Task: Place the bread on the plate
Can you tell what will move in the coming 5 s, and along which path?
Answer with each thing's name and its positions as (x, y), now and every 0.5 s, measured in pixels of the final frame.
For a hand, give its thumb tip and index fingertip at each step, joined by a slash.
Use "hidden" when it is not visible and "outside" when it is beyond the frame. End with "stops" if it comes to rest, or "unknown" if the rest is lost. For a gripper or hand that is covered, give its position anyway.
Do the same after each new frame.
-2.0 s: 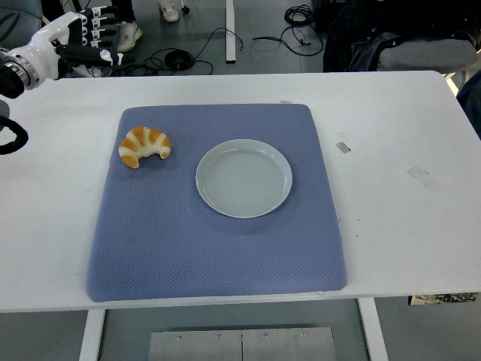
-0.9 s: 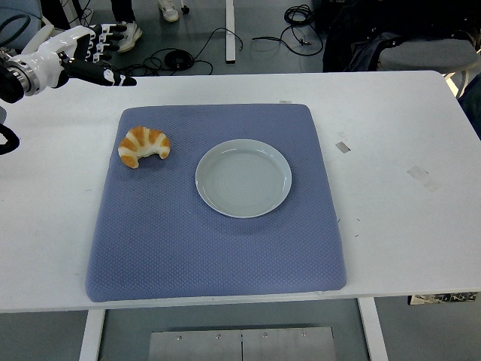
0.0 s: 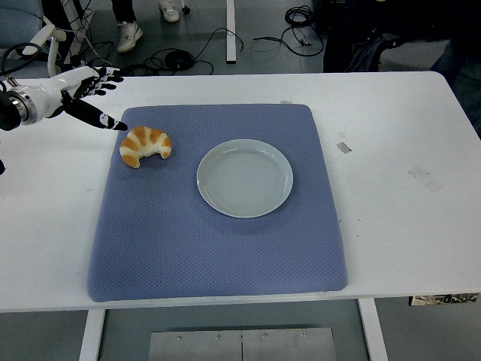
black and white robot hand: (127, 128)/(125, 72) (137, 142)/(140, 88) (142, 154)/(147, 104) (134, 154)/(142, 113) (129, 154)/(142, 122) (131, 149)/(142, 118) (138, 146)/(149, 116) (145, 146)/(156, 118) (147, 149)/(157, 121) (147, 149)/(158, 124) (152, 152)/(163, 131)

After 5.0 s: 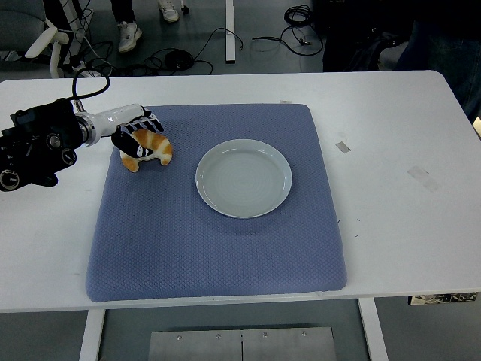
croissant: (147, 148) (144, 146) (145, 130) (200, 117) (234, 127) (233, 141) (233, 157) (237, 166) (235, 165) (237, 170) (237, 170)
black and white robot hand: (153, 152)/(163, 131) (150, 148)/(160, 130) (152, 132)/(161, 113) (206, 117)/(215, 99) (240, 127)/(250, 108) (238, 141)/(250, 122) (240, 158)/(252, 140) (244, 167)/(256, 149) (241, 167)/(254, 144) (244, 158)/(258, 125) (221, 99)/(226, 62)

